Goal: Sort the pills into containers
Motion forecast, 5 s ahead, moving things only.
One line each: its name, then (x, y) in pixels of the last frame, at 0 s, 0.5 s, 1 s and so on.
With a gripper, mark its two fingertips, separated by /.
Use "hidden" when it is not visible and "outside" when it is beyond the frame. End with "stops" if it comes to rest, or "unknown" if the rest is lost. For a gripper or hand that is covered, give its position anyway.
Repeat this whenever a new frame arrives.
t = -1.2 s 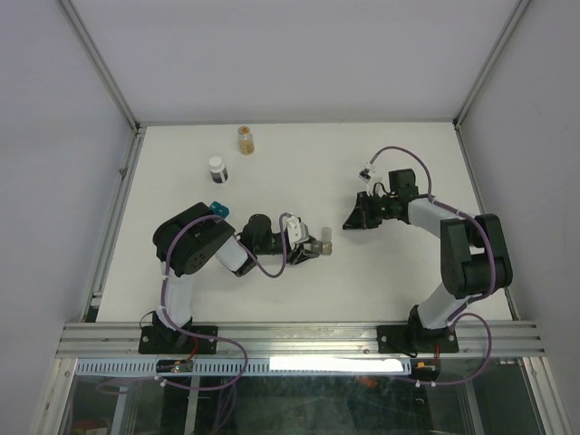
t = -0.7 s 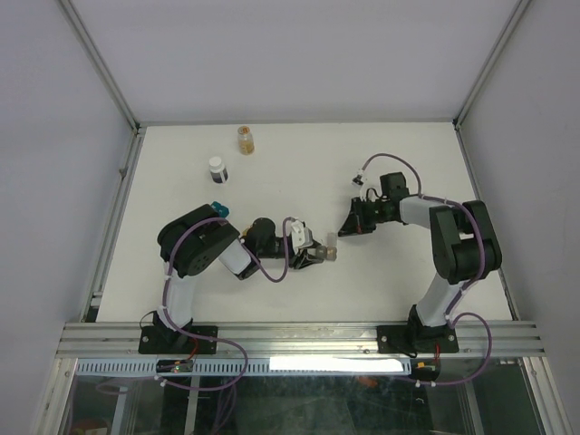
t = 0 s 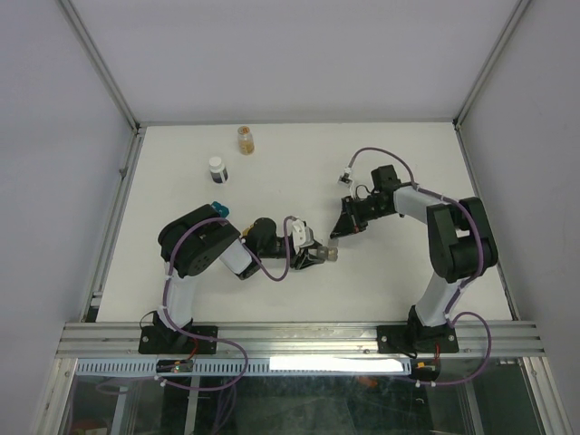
robot's left gripper: (322, 249)/(324, 260) (323, 249)/(325, 260) (324, 248)/(326, 260) (324, 248)/(326, 260) (325, 248)/(327, 260) (325, 248)/(327, 259) (325, 247)/(327, 258) (325, 246)/(328, 257) (326, 244)/(329, 256) (318, 235)/(328, 261) (301, 213)/(316, 231)
robot's right gripper: (330, 236)/(331, 236) (332, 247)/(332, 247) (332, 246)/(332, 246) (332, 246)/(332, 246) (332, 245)/(332, 245) (334, 248)/(334, 248) (334, 249)/(335, 249) (336, 251)/(336, 250) (338, 238)/(338, 237) (344, 223)/(345, 221) (354, 217)/(361, 202)

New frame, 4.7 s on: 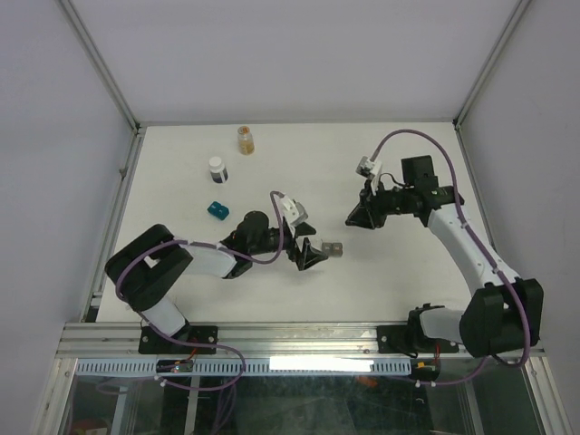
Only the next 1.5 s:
robot's left gripper: (316, 231)/(328, 256) (286, 203)/(302, 216) (262, 186)/(276, 193) (244, 164)/(257, 180)
robot's right gripper: (346, 222)/(348, 218) (358, 217)/(370, 193) (372, 184)/(398, 156) (377, 180)/(404, 152)

